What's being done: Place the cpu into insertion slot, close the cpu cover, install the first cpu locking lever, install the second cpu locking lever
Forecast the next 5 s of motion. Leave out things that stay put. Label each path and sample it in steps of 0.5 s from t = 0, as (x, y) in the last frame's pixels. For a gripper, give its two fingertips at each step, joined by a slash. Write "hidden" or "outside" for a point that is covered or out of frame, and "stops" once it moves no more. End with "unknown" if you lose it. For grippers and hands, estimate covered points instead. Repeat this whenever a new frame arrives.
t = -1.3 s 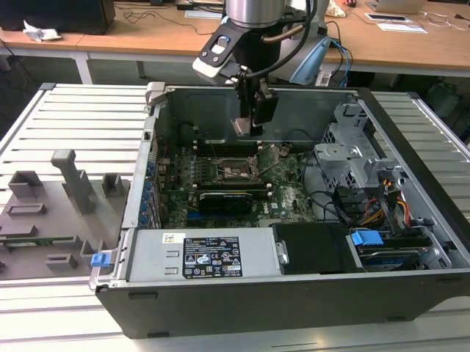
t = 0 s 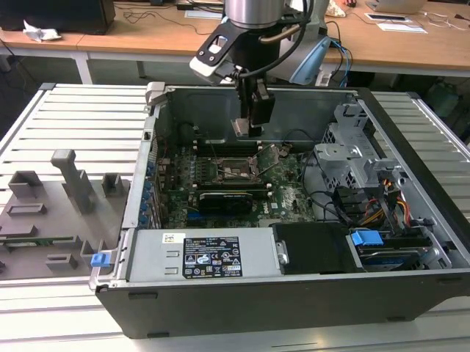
square silver CPU chip: (243, 127) (242, 128) (242, 131) (240, 135) (240, 136) (239, 137) stops
gripper: (254, 137)/(247, 121) (253, 138)/(246, 122) (251, 141)/(246, 125) (250, 146)/(245, 130) (249, 147)/(245, 131) stops

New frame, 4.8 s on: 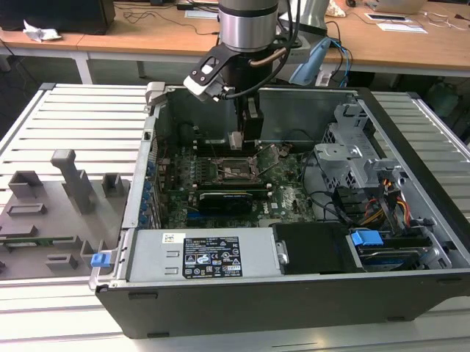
square silver CPU chip: (239, 140) (239, 141) (239, 142) (239, 144) (239, 146) (239, 148) (239, 149) (239, 150) stops
gripper: (248, 150)/(244, 135) (248, 151)/(244, 135) (248, 152)/(244, 136) (247, 154)/(244, 139) (246, 156)/(245, 140) (246, 158)/(244, 142) (246, 159)/(244, 144) (246, 160)/(244, 145) (245, 161)/(244, 146) stops

